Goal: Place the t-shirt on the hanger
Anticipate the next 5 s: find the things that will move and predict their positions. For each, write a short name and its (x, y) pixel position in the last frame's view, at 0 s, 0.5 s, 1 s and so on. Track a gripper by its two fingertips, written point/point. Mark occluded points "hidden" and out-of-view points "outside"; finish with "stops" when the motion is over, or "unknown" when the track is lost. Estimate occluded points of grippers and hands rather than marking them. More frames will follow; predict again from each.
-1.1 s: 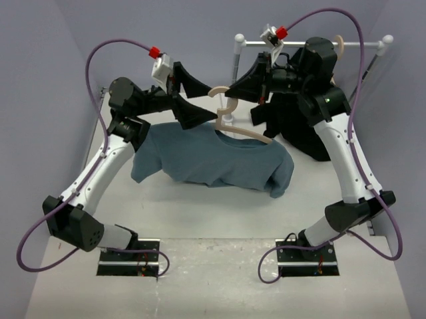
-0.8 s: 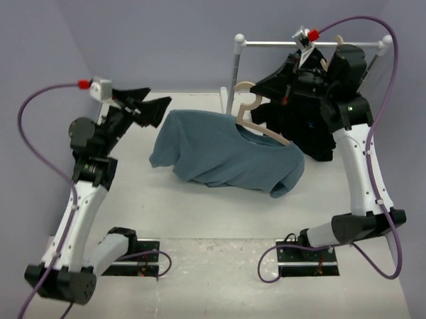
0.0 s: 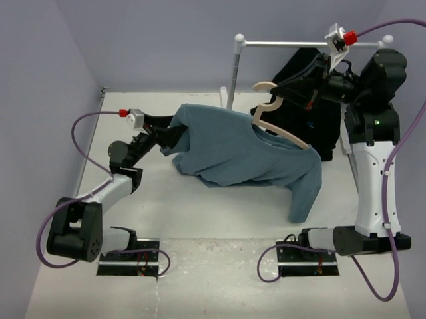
blue t-shirt: (245, 153) (238, 149) (225, 143) (219, 145) (243, 148) (287, 157) (277, 157) (271, 139) (269, 132) stops
beige wooden hanger: (257, 118) (254, 115) (250, 112) (248, 117) (272, 114) (329, 104) (301, 93) (295, 74) (292, 62) (289, 66) (290, 66)
robot's left gripper: (177, 116)/(187, 126) (168, 108)/(168, 108) (141, 105)/(141, 105) (140, 107)/(142, 105) (114, 70)/(135, 67) (114, 82)/(137, 78) (131, 105)/(152, 104) (136, 116)/(157, 116) (143, 119)/(162, 119) (144, 119)/(163, 120) (128, 124)/(149, 118)
robot's right gripper: (272, 89)/(272, 88) (274, 84)/(275, 84) (272, 91)/(272, 91) (268, 98)/(268, 98) (295, 95)/(296, 94) (356, 84)/(358, 83) (313, 64)/(314, 64) (309, 43)/(309, 43) (302, 34)/(303, 34) (295, 41)/(298, 41) (300, 55)/(330, 57)

